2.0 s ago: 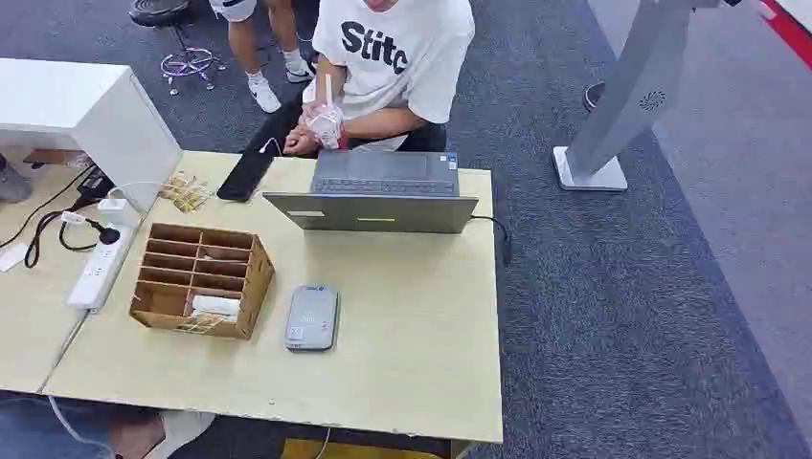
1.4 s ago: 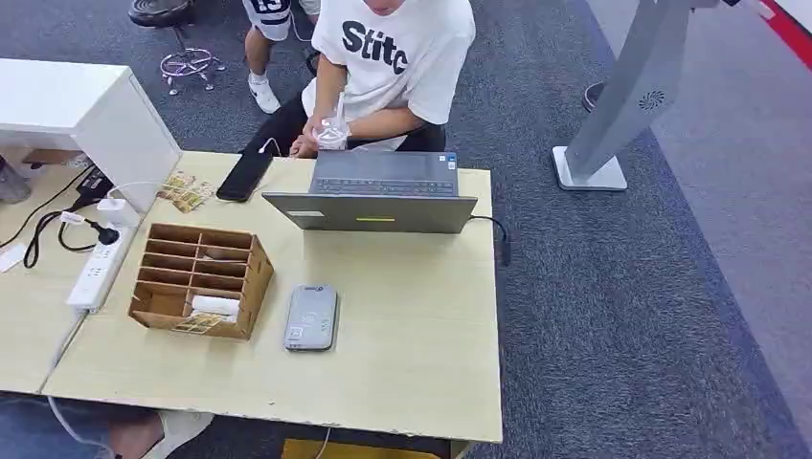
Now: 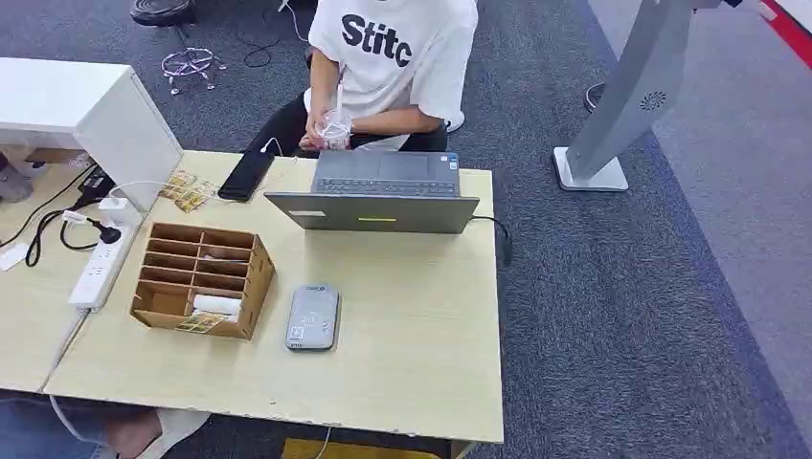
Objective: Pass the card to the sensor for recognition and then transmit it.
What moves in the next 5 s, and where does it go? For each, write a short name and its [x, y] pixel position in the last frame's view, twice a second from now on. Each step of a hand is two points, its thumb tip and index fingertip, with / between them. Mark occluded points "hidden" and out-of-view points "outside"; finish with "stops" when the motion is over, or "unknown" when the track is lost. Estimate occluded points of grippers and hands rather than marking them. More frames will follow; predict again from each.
yellow patterned card: [189, 199] [189, 199] [189, 199] [189, 199] [188, 196] [196, 188] [197, 222] [193, 245] [186, 261] [179, 276] [233, 275]
plastic cup of red drink with straw: [335, 132] [370, 124] [421, 129] [422, 148] [422, 157] hidden [453, 170] [452, 171] [451, 173] [449, 175] [422, 118]
robot hand: outside outside outside [87, 303]/[4, 265] [115, 291]/[33, 226] [143, 287]/[83, 217] [167, 289]/[119, 218] [173, 289]/[140, 231] [168, 286]/[150, 253] [162, 284]/[161, 275] [217, 283]/[216, 270]
human hand on the left: [313, 138]/[307, 148] [363, 108]/[358, 128] [402, 111]/[396, 131] [335, 149]/[328, 156] [195, 183]/[179, 186] [200, 175]/[192, 180] [204, 207]/[192, 209] [203, 228]/[189, 234] [198, 241]/[184, 256] [193, 255]/[179, 278] [258, 115]/[252, 124]
human hand on the right: [336, 120]/[320, 133] [388, 113]/[378, 128] [426, 121]/[412, 137] [428, 133]/[413, 149] [429, 146]/[415, 158] [439, 154]/[434, 168] [447, 157]/[449, 172] [450, 160]/[454, 175] [450, 162]/[453, 176] [450, 164]/[453, 177] [428, 120]/[412, 134]

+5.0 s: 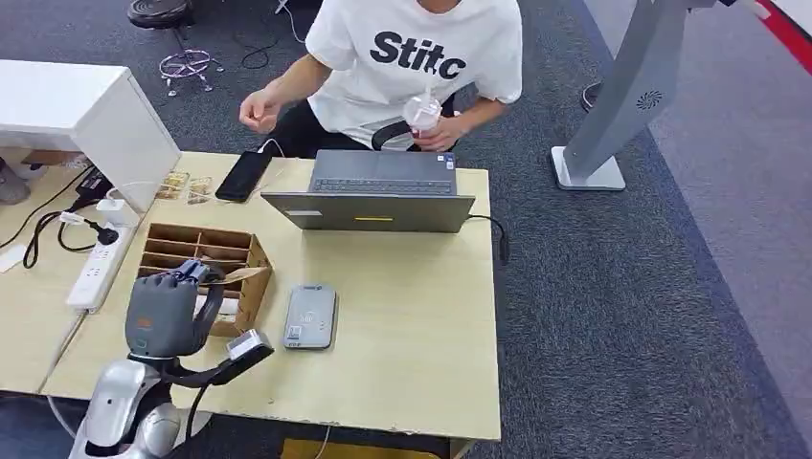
yellow patterned card: [233, 275] [270, 283] [279, 307] [284, 307] [288, 307] [293, 307] [265, 258] [185, 193] [157, 172] [176, 167] [220, 185]
plastic cup of red drink with straw: [422, 118] [400, 53] [396, 52] [367, 72] [338, 92] [310, 112] [304, 121] [298, 137] [299, 133] [299, 134] [308, 116]
robot hand: [217, 283]/[216, 270] [254, 287]/[251, 273] [259, 311]/[259, 297] [267, 311]/[268, 298] [275, 312]/[277, 298] [283, 312]/[287, 299] [254, 264]/[255, 251] [176, 205]/[179, 191] [136, 186]/[137, 172] [160, 200]/[112, 127] [172, 256]/[133, 183]
human hand on the left: [258, 115]/[252, 124] [269, 129]/[263, 136] [274, 133]/[266, 139] [265, 131]/[257, 137] [255, 130]/[247, 135] [246, 128]/[237, 133] [231, 127]/[224, 135] [216, 141]/[207, 152] [140, 167]/[152, 188] [162, 169]/[154, 181] [203, 146]/[198, 160]
human hand on the right: [428, 120]/[412, 134] [398, 56]/[387, 72] [395, 55]/[383, 72] [369, 73]/[356, 90] [344, 92]/[328, 109] [318, 110]/[301, 127] [313, 118]/[297, 135] [308, 128]/[294, 150] [310, 124]/[296, 148] [310, 126]/[296, 150] [320, 109]/[303, 134]

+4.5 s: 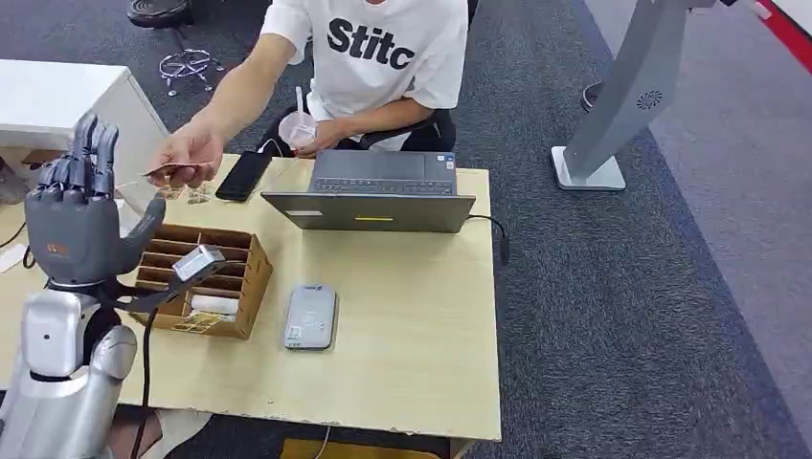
yellow patterned card: [176, 167] [220, 185] [264, 203] [282, 210] stops
plastic cup of red drink with straw: [299, 134] [308, 116] [316, 97] [308, 85] [281, 86] [232, 103] [199, 124] [187, 140] [179, 150] stops
robot hand: [160, 200]/[112, 127] [172, 256]/[133, 183] [184, 312]/[154, 239] [198, 368]/[182, 291] [181, 380]/[172, 303] [151, 379]/[141, 304] [141, 366]/[128, 293] [149, 351]/[137, 279] [171, 346]/[165, 275] [178, 341]/[176, 286] [174, 330]/[177, 310]
human hand on the left: [162, 169]/[154, 181] [203, 146]/[198, 160] [244, 124]/[242, 139] [275, 76]/[272, 107] [271, 72]/[259, 99] [241, 87]/[209, 100] [215, 109]/[170, 112] [204, 125]/[155, 125] [199, 119]/[161, 115] [230, 150]/[212, 152] [214, 214]/[195, 228]
human hand on the right: [310, 126]/[296, 150] [320, 109]/[303, 134] [330, 93]/[310, 118] [328, 84]/[306, 108] [327, 94]/[307, 116] [314, 106]/[302, 121] [305, 115]/[298, 126] [305, 120]/[297, 132] [302, 122]/[296, 137] [300, 127]/[295, 143] [301, 135]/[295, 149]

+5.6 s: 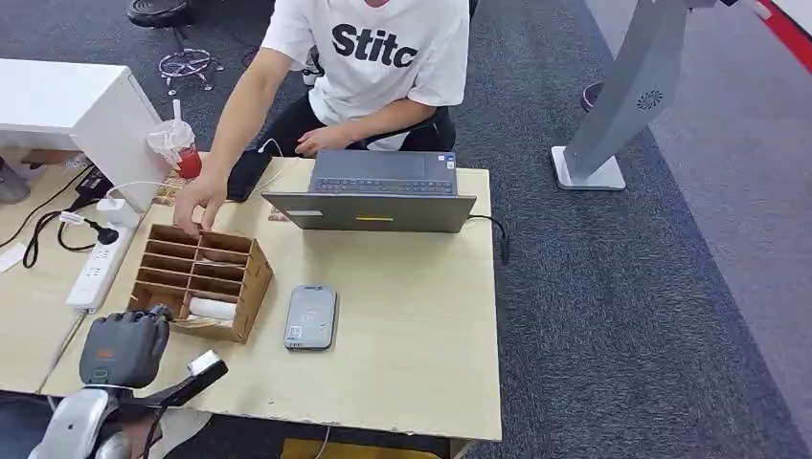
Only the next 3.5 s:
yellow patterned card: [189, 322] [178, 318] [166, 313] [130, 290] [105, 274] hidden [86, 190] [155, 194]
robot hand: [164, 325]/[166, 312] [159, 316]/[161, 303] [151, 302]/[154, 290] [111, 277]/[117, 266] [82, 260]/[90, 250] outside [66, 180]/[73, 169] [134, 180]/[145, 170]
human hand on the left: [206, 228]/[195, 236] [206, 228]/[197, 236] [206, 228]/[197, 236] [190, 196]/[183, 209] [163, 162]/[154, 175] [104, 154]/[106, 173] [91, 168]/[97, 210] [148, 171]/[132, 223]
human hand on the right: [301, 137]/[296, 150] [301, 137]/[296, 150] [301, 137]/[296, 150] [304, 132]/[299, 142] [305, 125]/[301, 134] stops

